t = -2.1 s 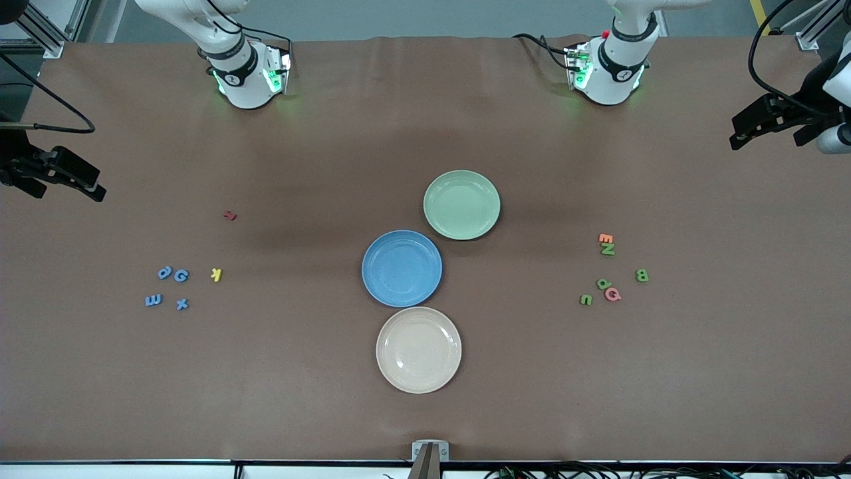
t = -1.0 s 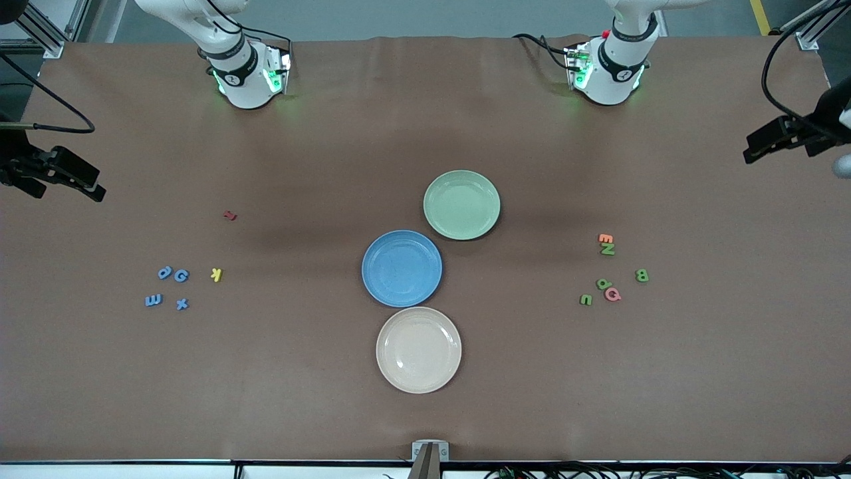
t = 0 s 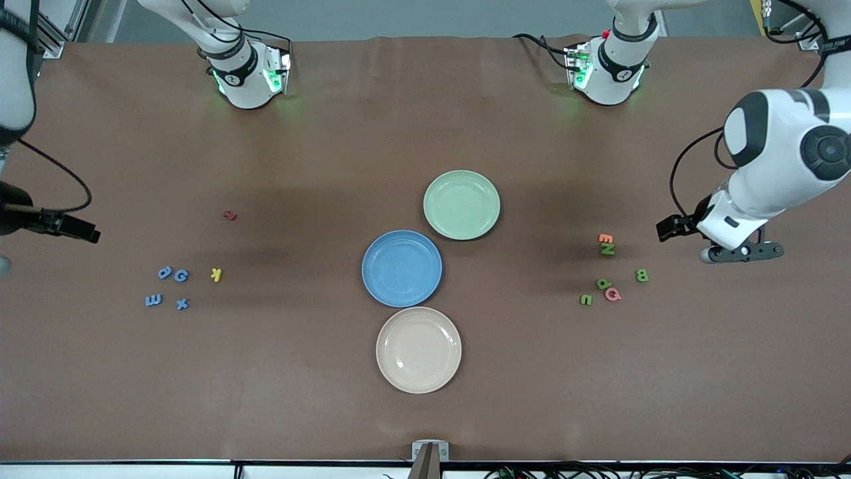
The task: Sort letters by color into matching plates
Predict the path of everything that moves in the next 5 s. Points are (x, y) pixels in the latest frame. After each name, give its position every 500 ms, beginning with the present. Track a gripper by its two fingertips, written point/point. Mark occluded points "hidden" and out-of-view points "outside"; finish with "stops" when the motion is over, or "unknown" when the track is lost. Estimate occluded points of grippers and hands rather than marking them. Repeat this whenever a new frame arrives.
green letter B: (642, 275) (642, 275) (642, 275) hidden hidden hidden hidden hidden hidden hidden (463, 204)
robot's left gripper: (662, 238)/(702, 235) (649, 263)/(680, 263) (646, 277)/(670, 276) (638, 279)/(659, 279) (635, 279)/(653, 279) (642, 278)/(652, 278) (622, 260)/(634, 260) (534, 231)/(545, 228) (465, 212)/(474, 208) (453, 211)/(473, 201) (513, 247)/(543, 229)
robot's right gripper: (49, 228)/(98, 236) (49, 266)/(90, 270) (109, 270)/(145, 272) (130, 276)/(161, 277) (133, 288)/(161, 289) (132, 296)/(159, 297) (139, 298)/(164, 298) (144, 300)/(159, 300) (140, 310)/(156, 310) (189, 299)/(206, 300) (319, 265)/(334, 271)

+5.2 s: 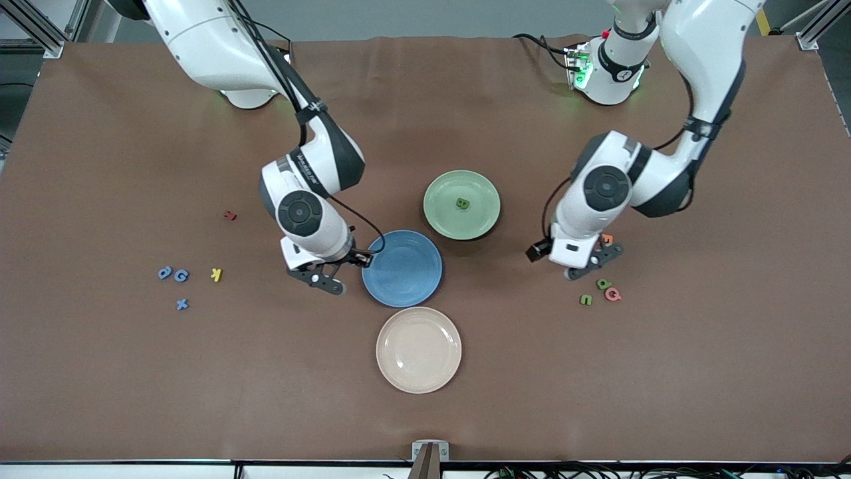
robot's left gripper: (537, 257)/(568, 240) (593, 261)/(625, 253) (602, 255)/(630, 253) (593, 252)/(618, 251) (600, 252)/(618, 251) (602, 254)/(615, 254) (561, 247)/(574, 247) (499, 219)/(512, 216) (475, 202)/(488, 199) (470, 217)/(501, 207) (533, 270)/(564, 254)
robot's right gripper: (345, 256)/(359, 262) (375, 253)/(389, 259) (392, 253)/(406, 258) (372, 247)/(404, 261) (247, 249)/(286, 260) (145, 261)/(182, 265) (112, 267)/(148, 265) (135, 272)/(164, 270) (148, 274)/(172, 272) (154, 273)/(171, 271) (156, 274)/(168, 273)

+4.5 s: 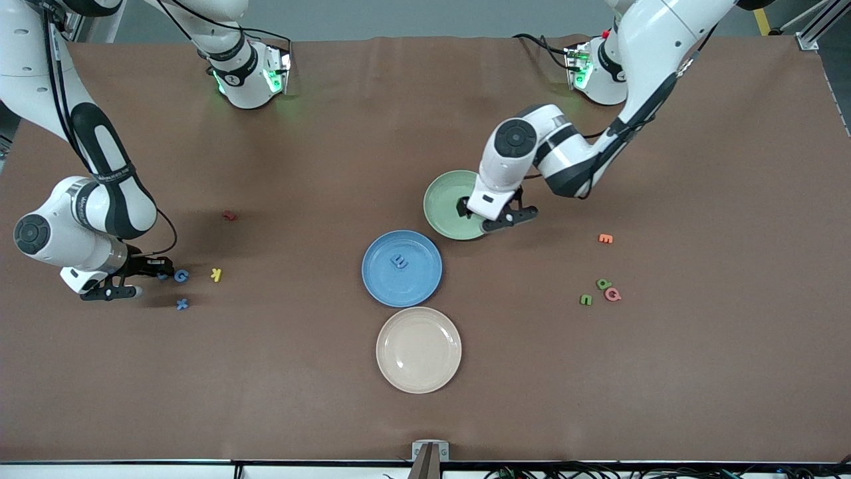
blue lowercase letter g: (165, 273) (162, 275) (160, 277) hidden hidden hidden hidden hidden (414, 275) stops
robot's left gripper: (470, 216)/(501, 207) (533, 270)/(563, 254) (570, 297)/(598, 282) (574, 306)/(597, 293) (572, 304)/(593, 292) (575, 304)/(596, 293) (578, 304)/(596, 294) (578, 303)/(588, 297) (544, 278)/(554, 273) (495, 241)/(504, 234) (450, 212)/(459, 206)
robot's right gripper: (154, 273)/(171, 271) (156, 274)/(168, 273) (154, 277)/(166, 275) (206, 266)/(219, 266) (317, 252)/(331, 256) (374, 267)/(386, 272) (400, 273)/(412, 277) (407, 269)/(420, 274) (386, 258)/(419, 270) (273, 255)/(314, 263) (147, 265)/(184, 263)

